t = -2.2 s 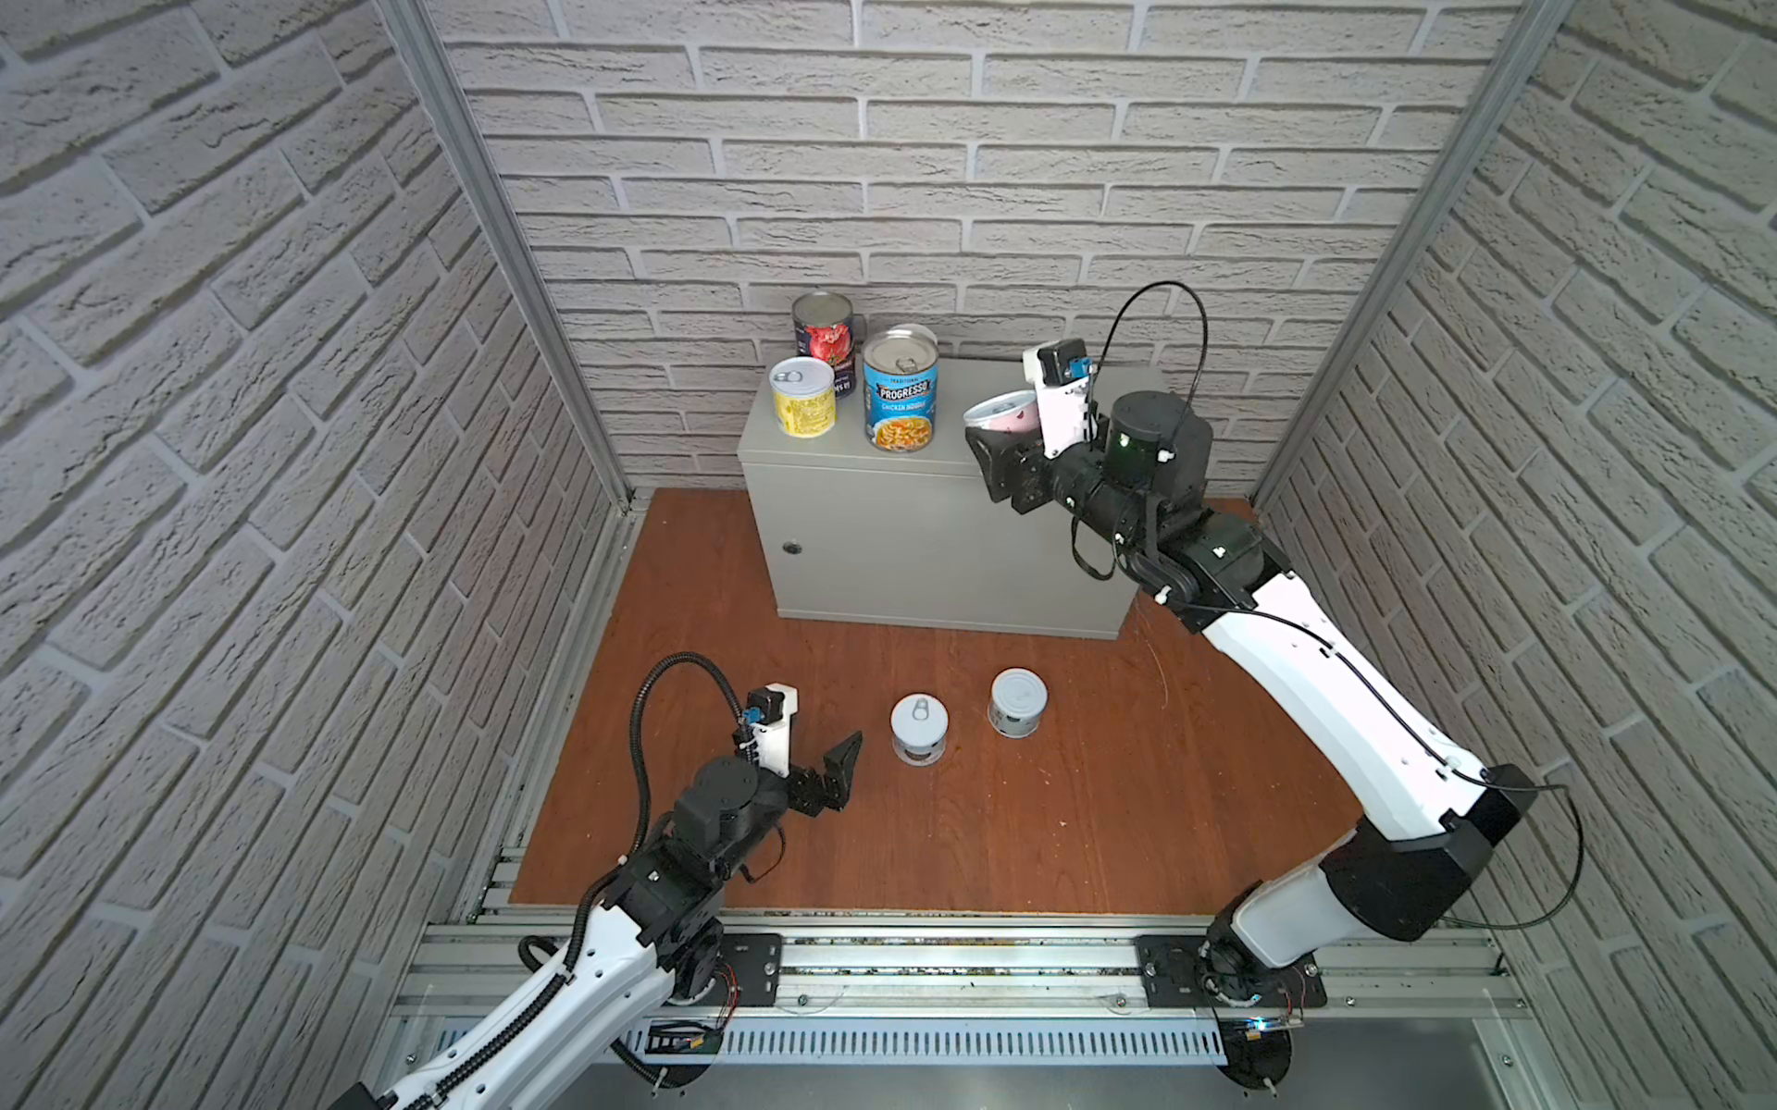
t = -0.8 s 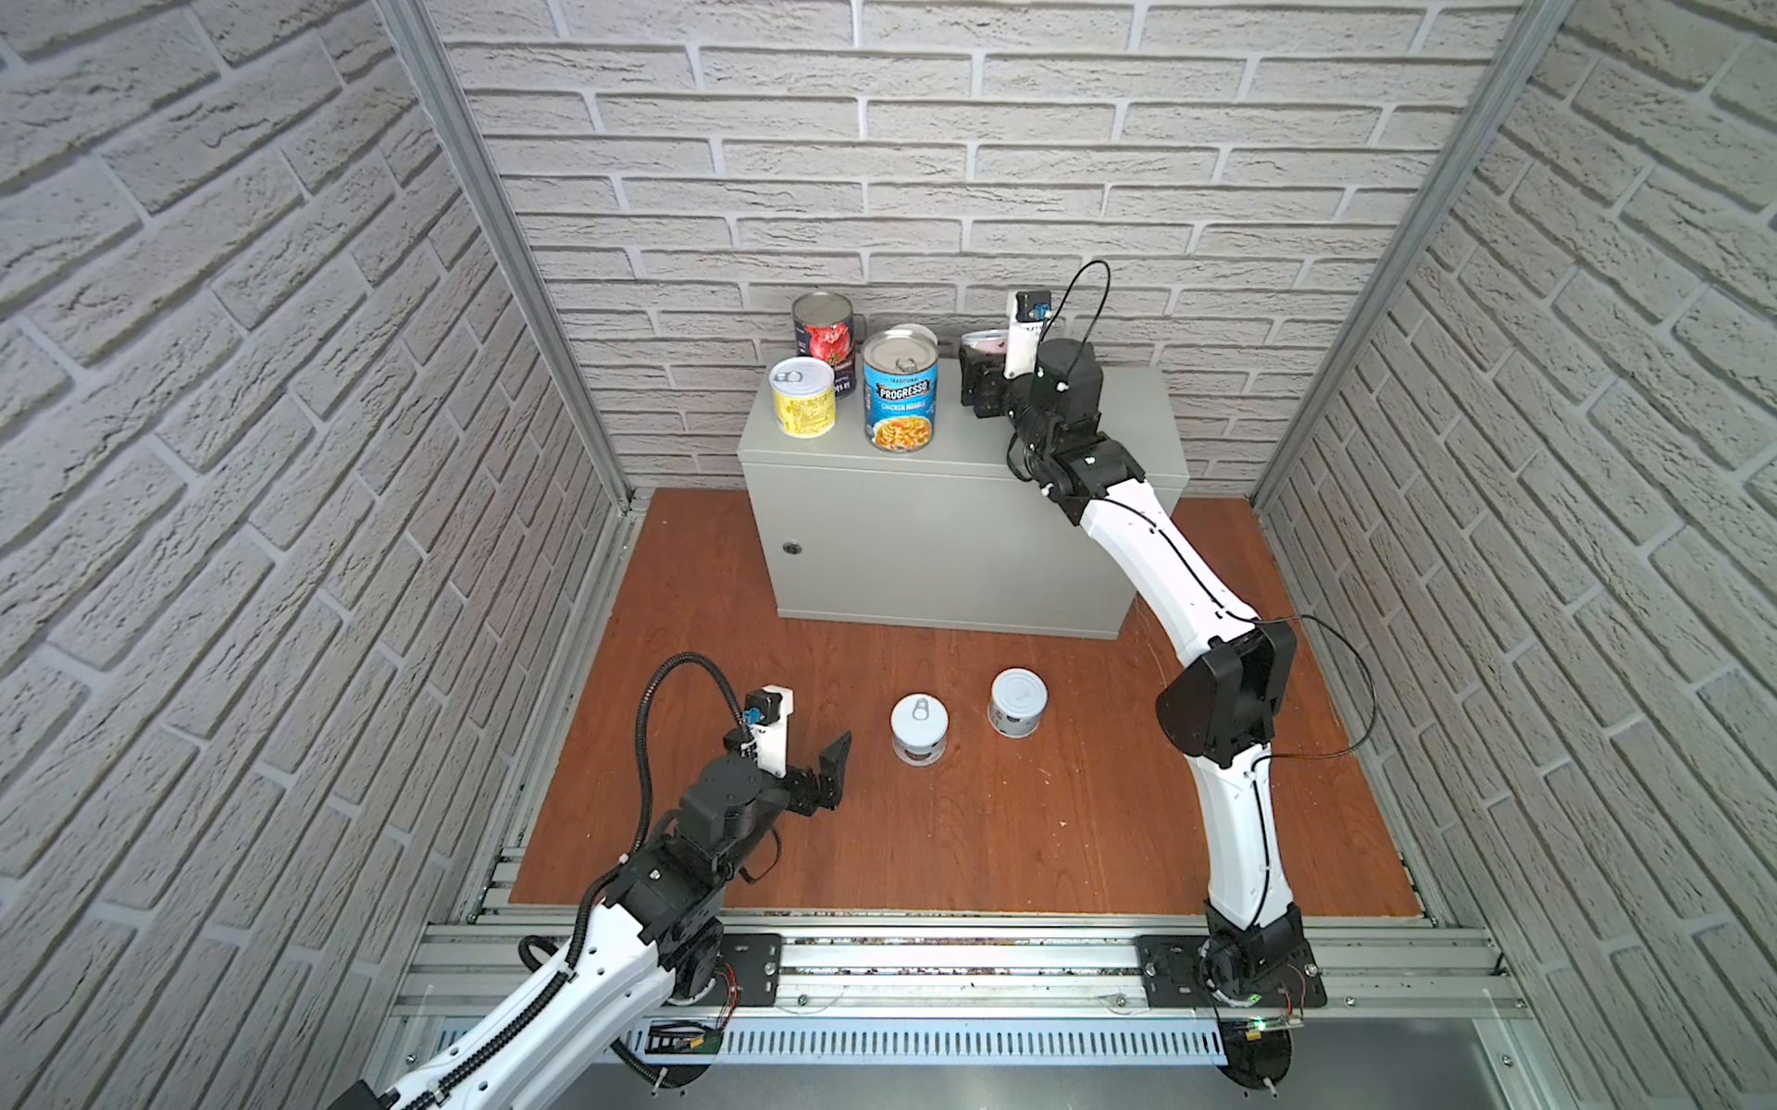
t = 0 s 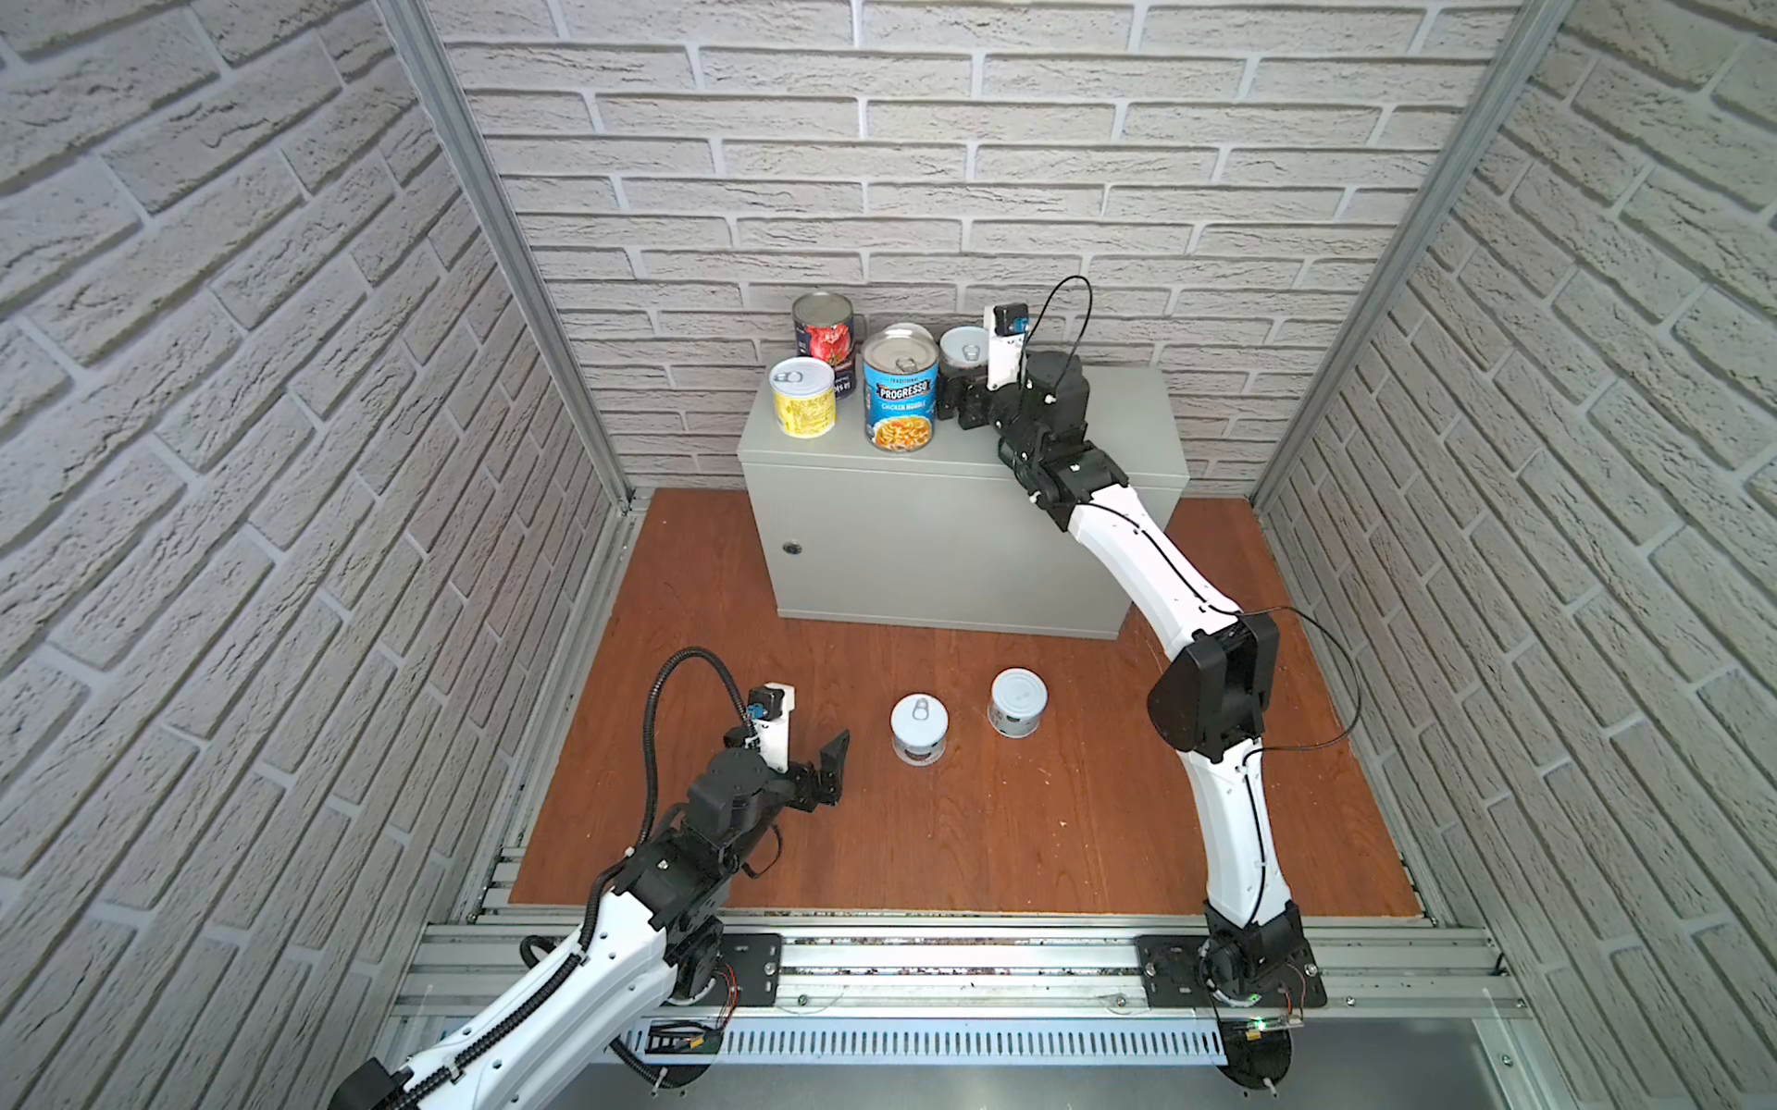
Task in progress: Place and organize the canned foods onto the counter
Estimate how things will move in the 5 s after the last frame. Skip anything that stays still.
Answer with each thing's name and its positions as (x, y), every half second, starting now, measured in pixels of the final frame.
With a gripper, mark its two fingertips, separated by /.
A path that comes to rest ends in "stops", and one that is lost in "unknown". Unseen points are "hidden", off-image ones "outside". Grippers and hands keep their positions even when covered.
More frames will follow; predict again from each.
robot's left gripper: (780, 721)/(846, 736) (781, 722)/(847, 737) (783, 724)/(849, 740) (787, 717)/(853, 733) (832, 707)/(897, 722) (877, 710)/(940, 723) (893, 723)/(956, 740) (890, 724)/(953, 747) (899, 716)/(955, 738) stops
robot's right gripper: (936, 360)/(998, 349) (957, 380)/(1024, 368) (1011, 391)/(1086, 380) (1095, 498)/(1173, 492) (1127, 665)/(1197, 661) (1130, 745)/(1191, 747) (1123, 749)/(1183, 753) (1112, 745)/(1170, 750) stops

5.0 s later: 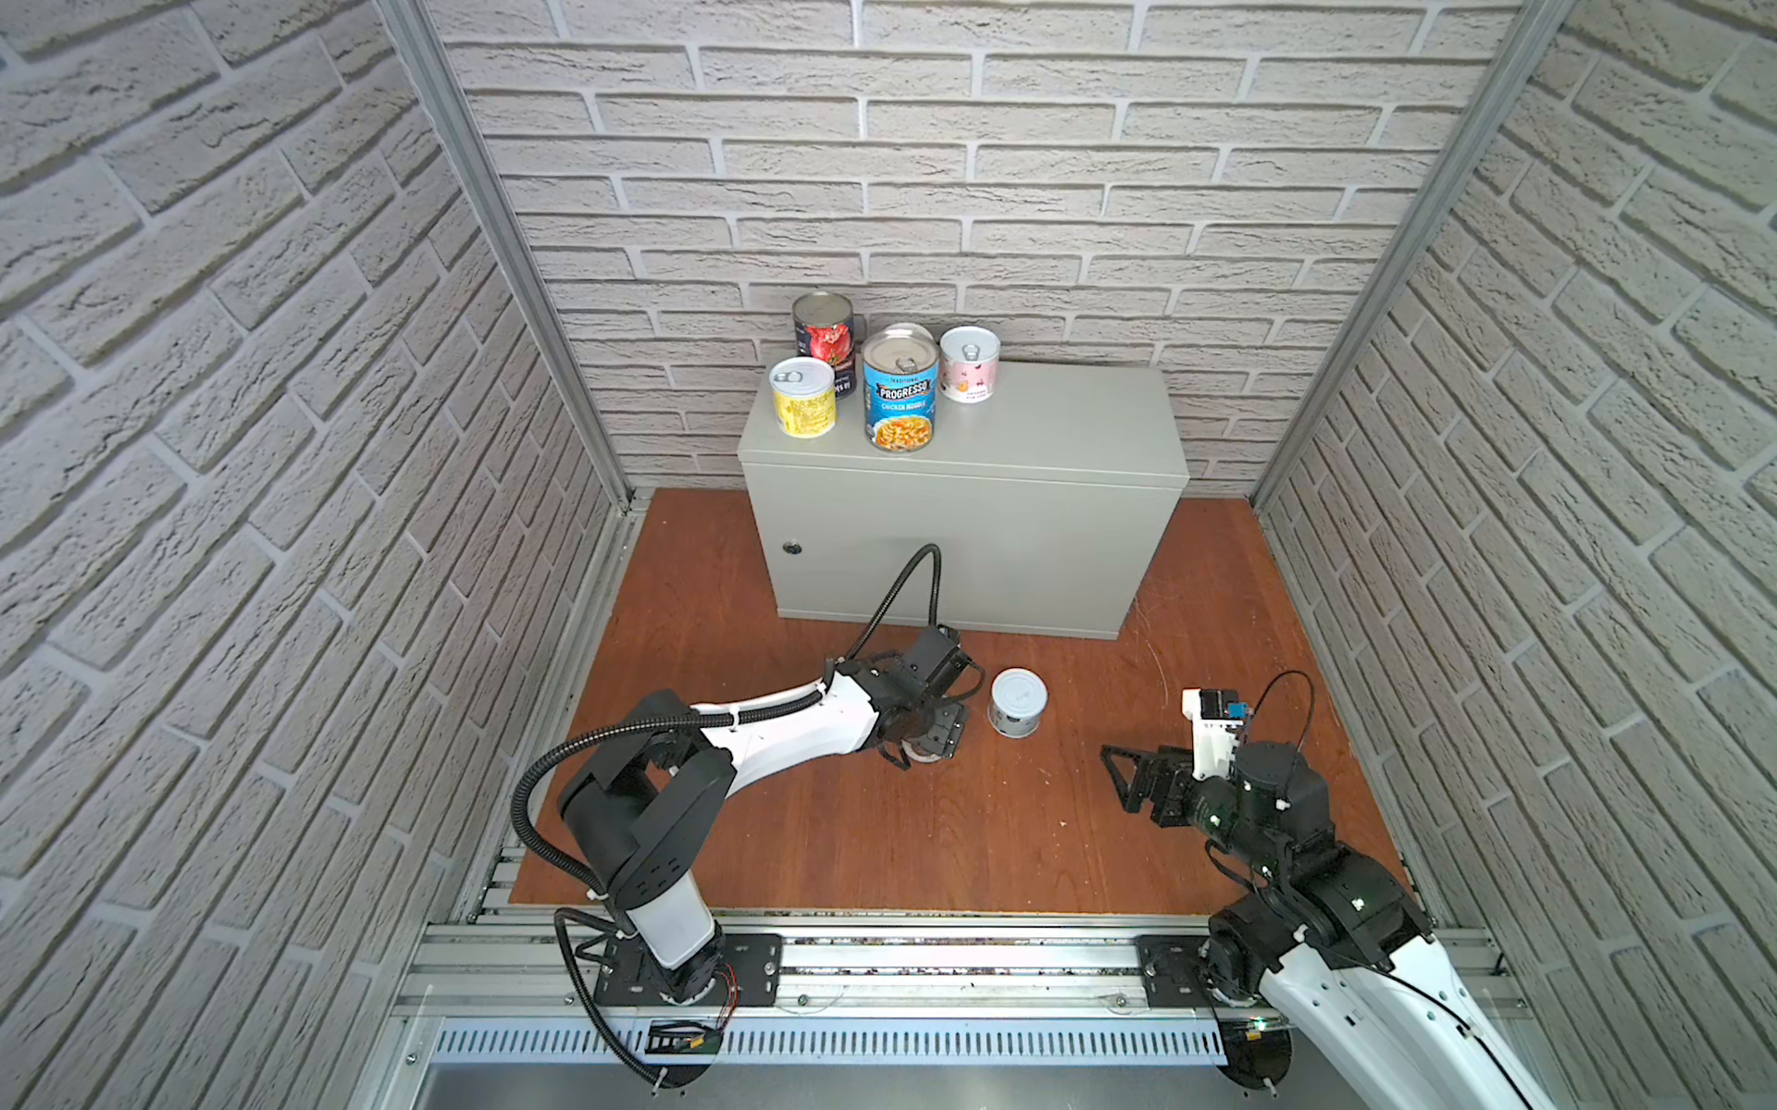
small pale blue can: (930, 727) (927, 710) (907, 704) (883, 702) (869, 724) (879, 736) (904, 746) (914, 746) (927, 738) stops
robot's left gripper: (908, 709)/(956, 729) (904, 688)/(955, 708) (882, 677)/(934, 690) (855, 683)/(908, 690) (838, 705)/(892, 712) (845, 715)/(898, 718) (866, 728)/(920, 736) (877, 728)/(930, 735) (889, 727)/(940, 733) stops
robot's right gripper: (1103, 751)/(1157, 752) (1072, 747)/(1115, 736) (1045, 737)/(1085, 720) (977, 746)/(1019, 712) (933, 772)/(970, 720) (902, 781)/(936, 721) (888, 784)/(923, 723) (885, 777)/(920, 717) (881, 765)/(918, 709) (883, 762)/(916, 712) (893, 755)/(928, 710)

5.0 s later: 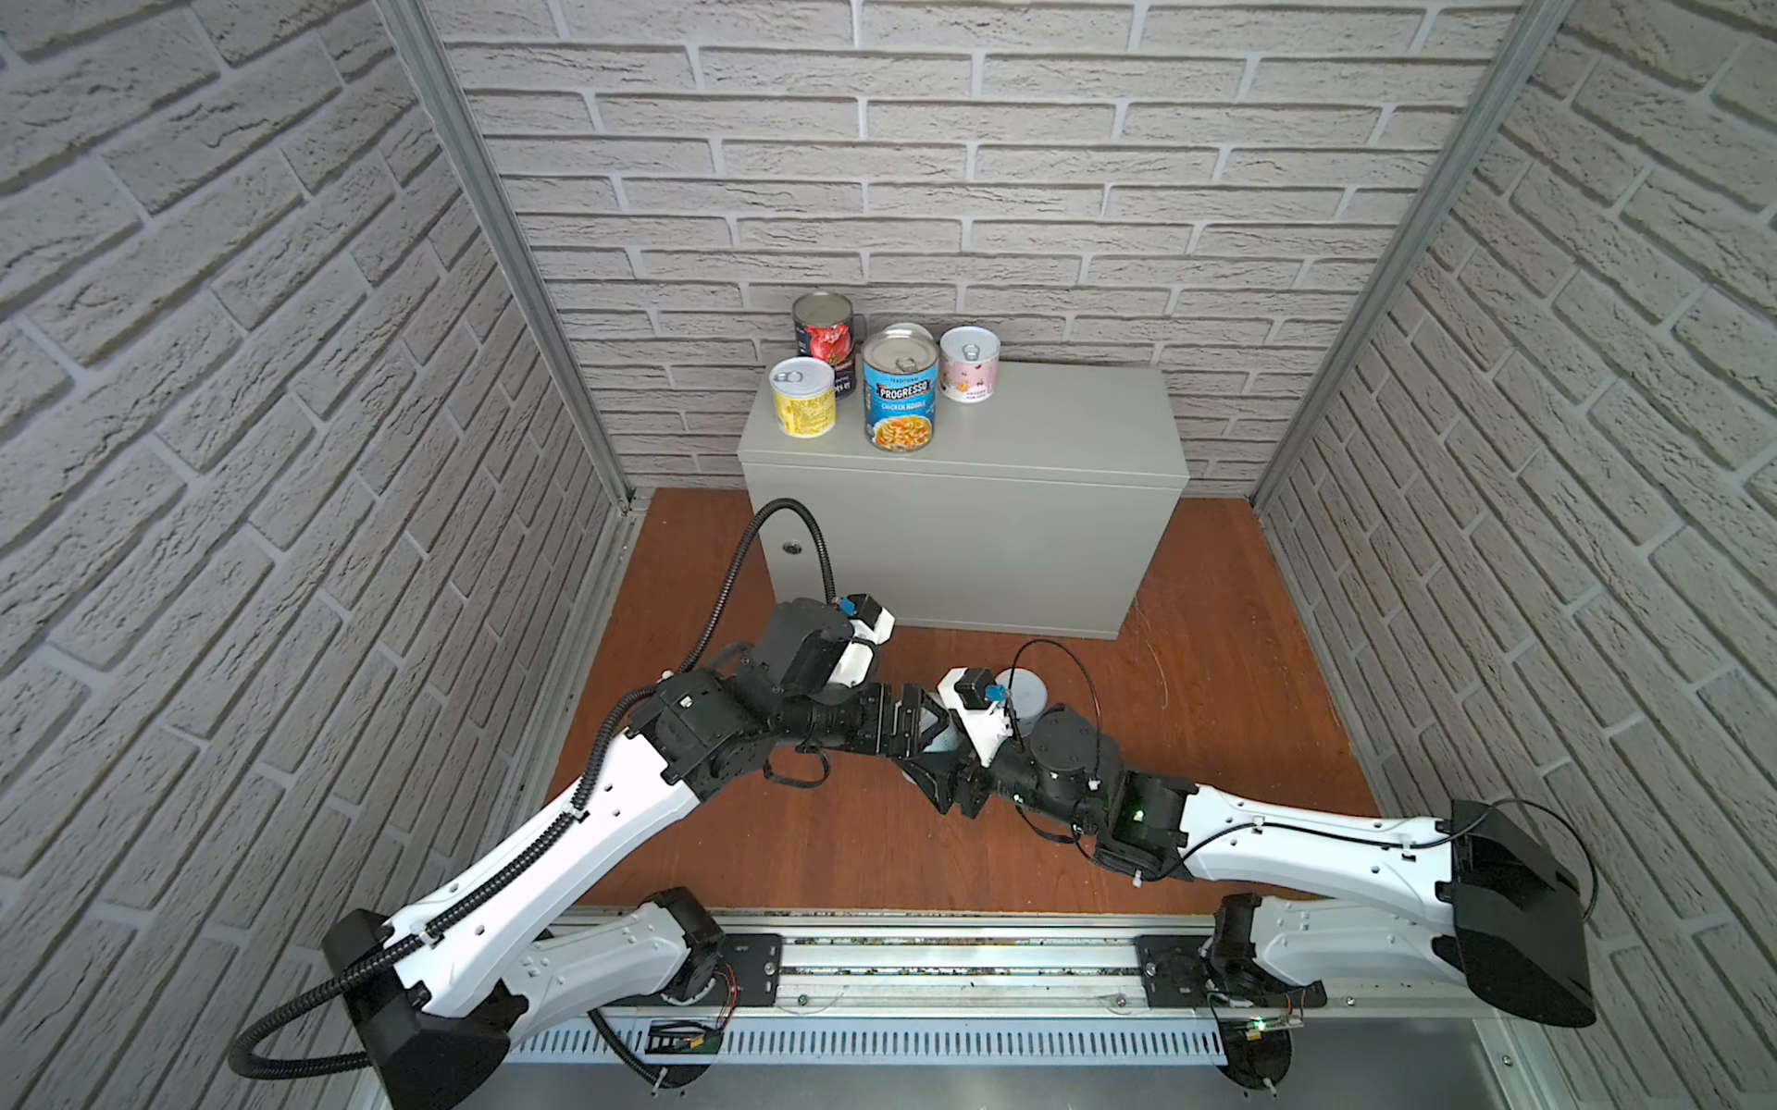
small pale blue can: (936, 730) (944, 724) (972, 721) (1036, 727) (1061, 702) (1057, 569) (1052, 436) (1035, 424) (1018, 413) (1005, 402) (992, 404)
robot's left gripper: (881, 716)/(947, 723) (863, 712)/(930, 720) (825, 728)/(893, 735) (823, 739)/(889, 746) (810, 758)/(876, 765) (804, 749)/(871, 754) stops
robot's right gripper: (892, 755)/(928, 710) (902, 745)/(940, 704) (938, 735)/(982, 701) (1000, 731)/(1049, 707) (1023, 704)/(1077, 684) (992, 612)/(1056, 585) (1011, 435)/(1081, 416) (987, 401)/(1048, 388) (988, 393)/(1047, 386) (980, 394)/(1036, 385) (966, 396)/(1020, 387)

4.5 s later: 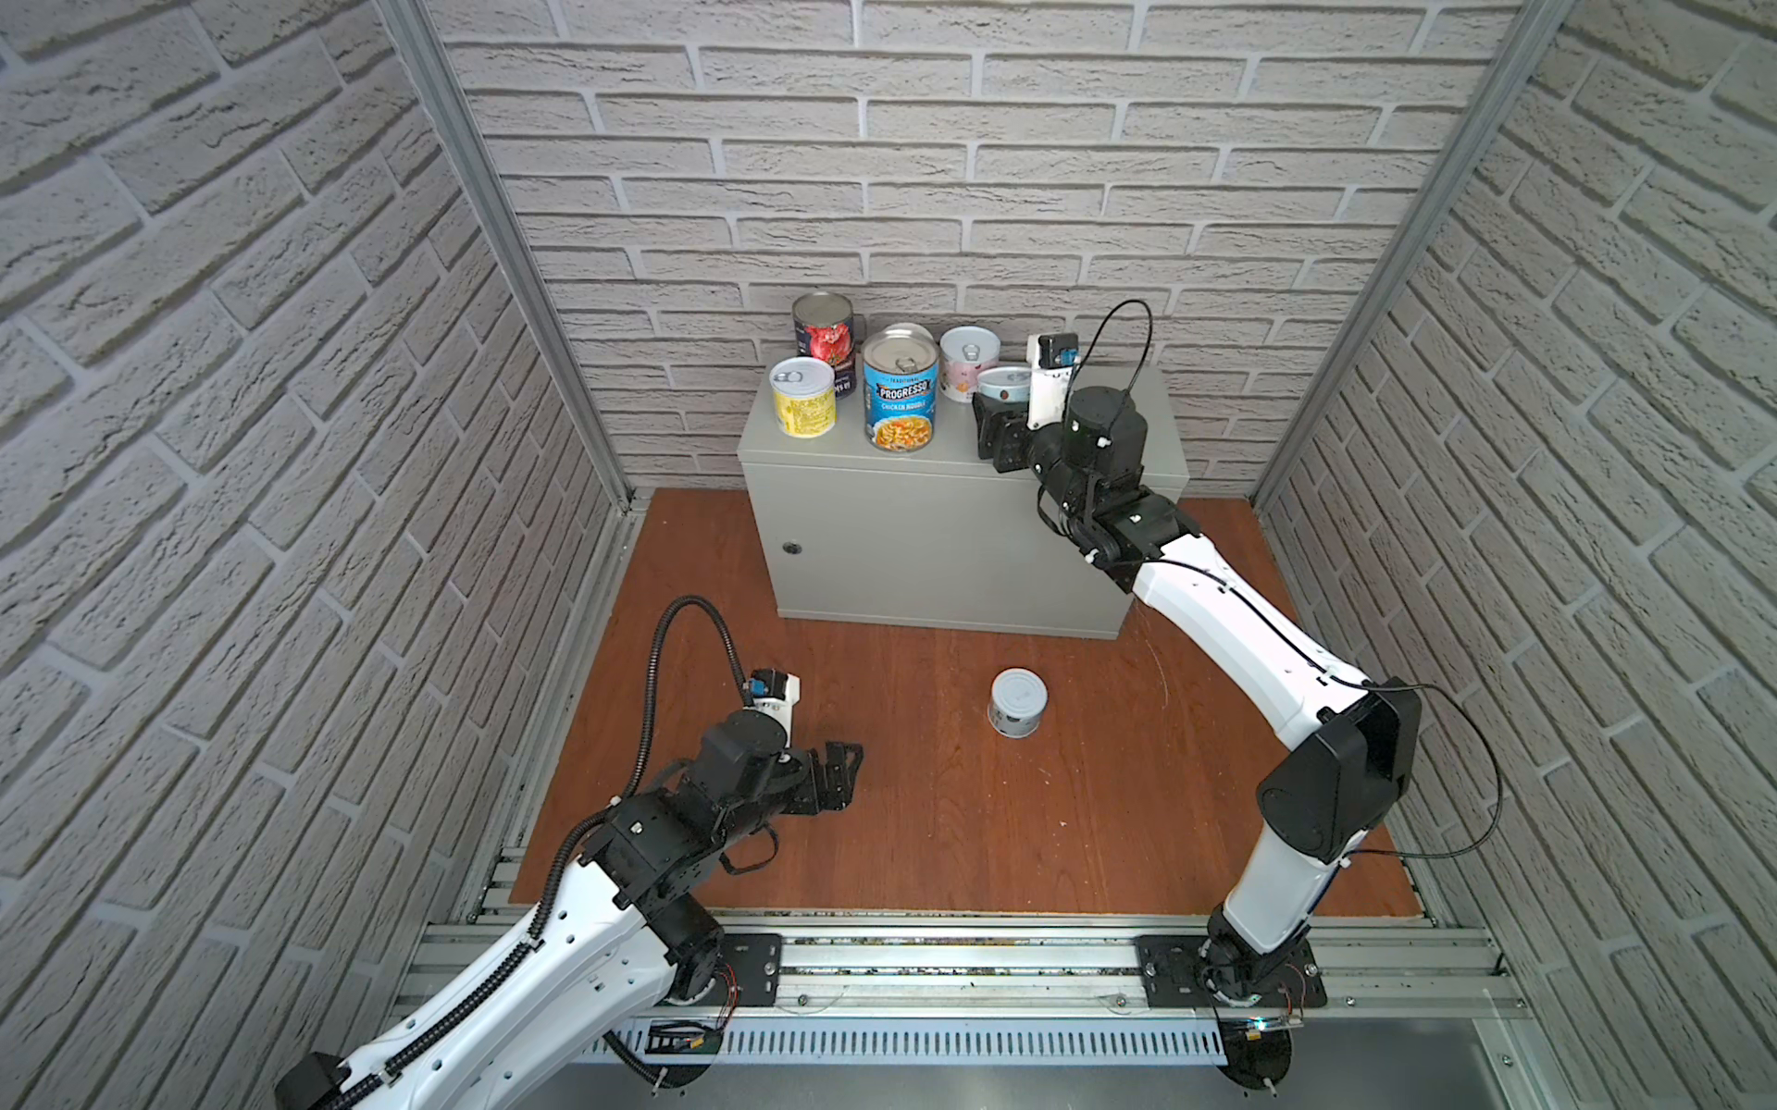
robot's left gripper: (794, 753)/(861, 754) (793, 753)/(861, 754) (789, 755)/(857, 756) (791, 759)/(858, 760) (806, 756)/(873, 759) (831, 737)/(899, 740) (864, 723)/(931, 726) (919, 702)/(985, 708) (967, 695)/(1031, 705) (994, 687)/(1059, 703) (988, 693)/(1051, 716)
robot's right gripper: (980, 394)/(1036, 385) (966, 396)/(1020, 387) (952, 397)/(1004, 388) (946, 405)/(1010, 392) (983, 431)/(1051, 418) (1047, 513)/(1114, 497) (1083, 664)/(1146, 651) (1100, 747)/(1162, 736) (1103, 760)/(1163, 753) stops

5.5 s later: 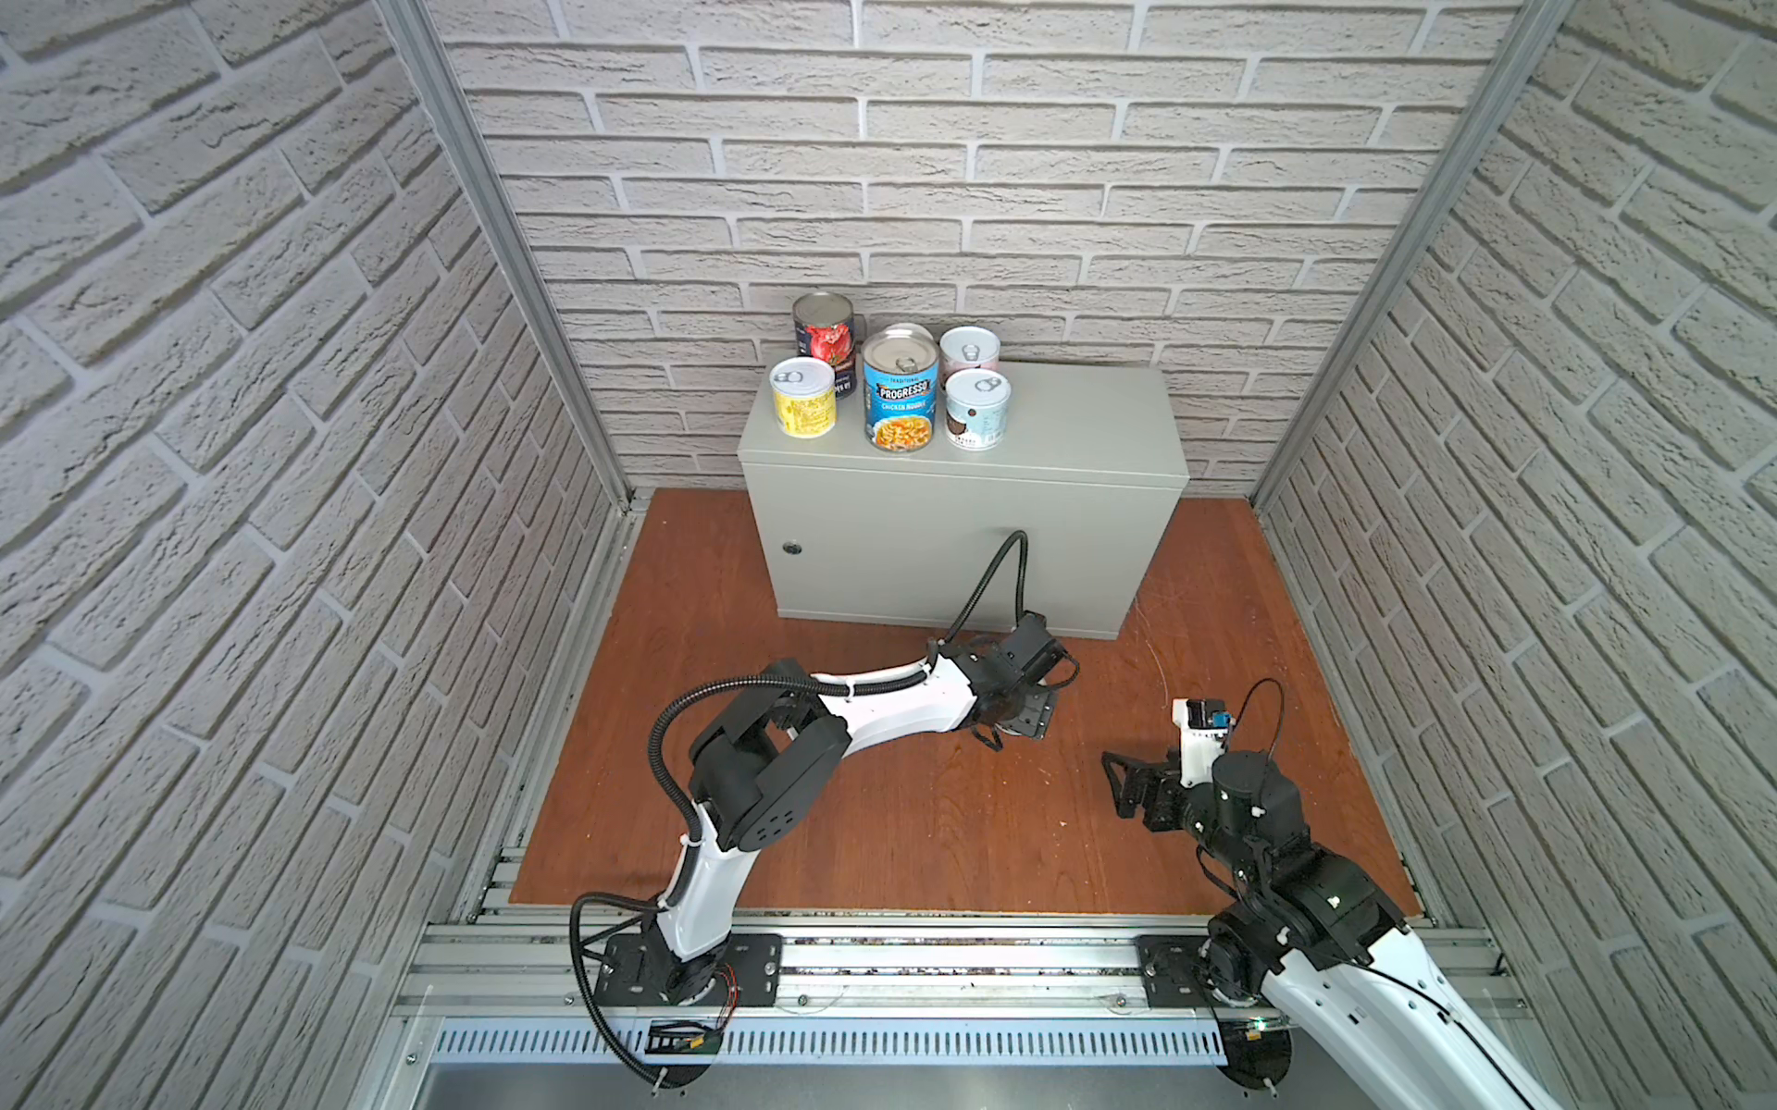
small pale blue can: (1022, 702) (1006, 704) (980, 696) (939, 689) (915, 685) (903, 694) (908, 716) (922, 724) (939, 715) (956, 705) (981, 648)
robot's left gripper: (997, 694)/(1045, 712) (984, 700)/(1032, 716) (956, 687)/(1007, 702) (905, 689)/(956, 699) (886, 682)/(939, 690) (870, 698)/(923, 704) (876, 717)/(928, 724) (887, 729)/(938, 735) (892, 724)/(941, 727) (886, 721)/(949, 722) (851, 711)/(917, 712)
robot's right gripper: (1104, 757)/(1167, 755) (1100, 760)/(1161, 755) (1097, 760)/(1154, 753) (1067, 766)/(1116, 756) (975, 773)/(1022, 740) (911, 773)/(954, 728) (892, 760)/(934, 711) (888, 753)/(929, 702) (892, 743)/(929, 700) (920, 728)/(963, 694) (948, 685)/(999, 657)

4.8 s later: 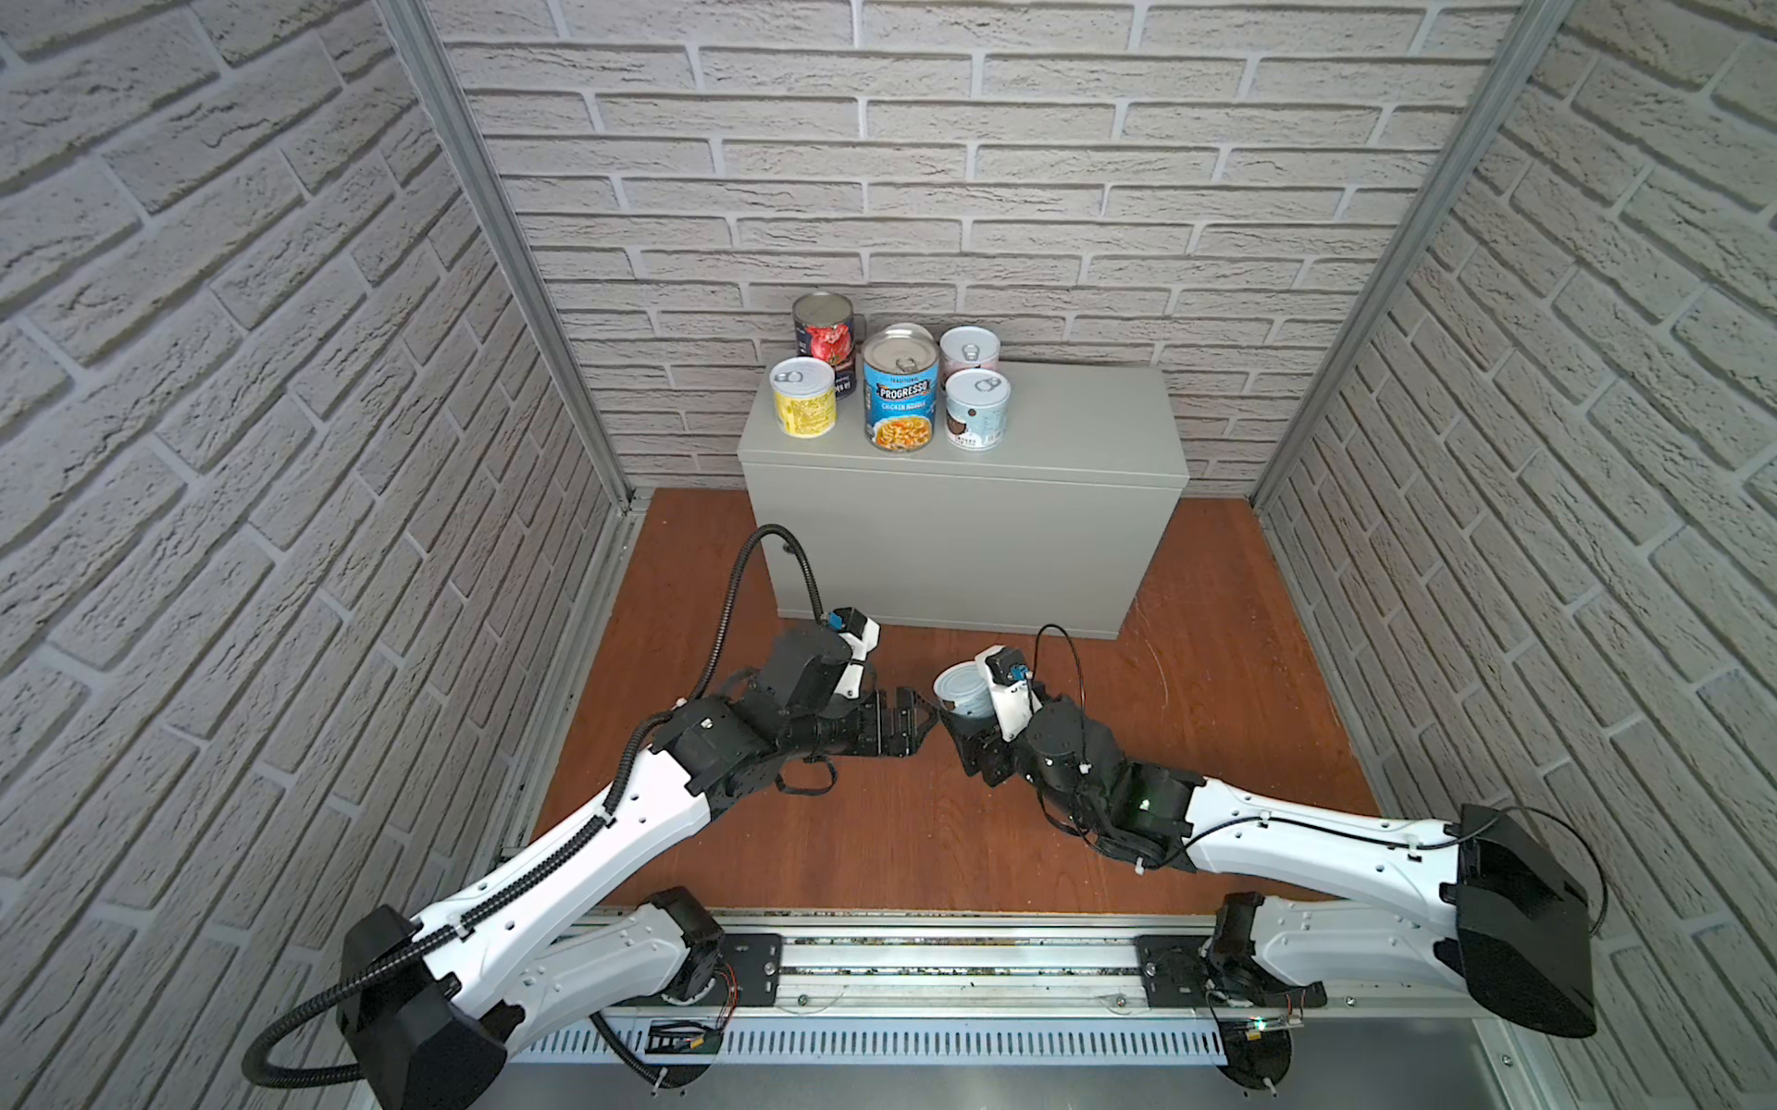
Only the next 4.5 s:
small pale blue can: (966, 699) (1002, 572) (1011, 436) (1061, 405) (1077, 377) stops
robot's left gripper: (871, 715)/(936, 716) (828, 724)/(892, 725) (791, 744)/(855, 744) (761, 755)/(830, 752) (760, 744)/(831, 740) (758, 748)/(830, 742) (747, 717)/(823, 714) (711, 679)/(789, 669) (665, 690)/(739, 671) (648, 682)/(723, 665)
robot's right gripper: (941, 713)/(989, 684) (972, 583)/(1029, 558) (985, 441)/(1041, 422) (1030, 407)/(1086, 399) (1052, 373)/(1104, 373) (1052, 355)/(1116, 359) (1114, 426)/(1185, 426) (1150, 601)/(1224, 608) (1192, 661)/(1268, 691) (1183, 645)/(1253, 671)

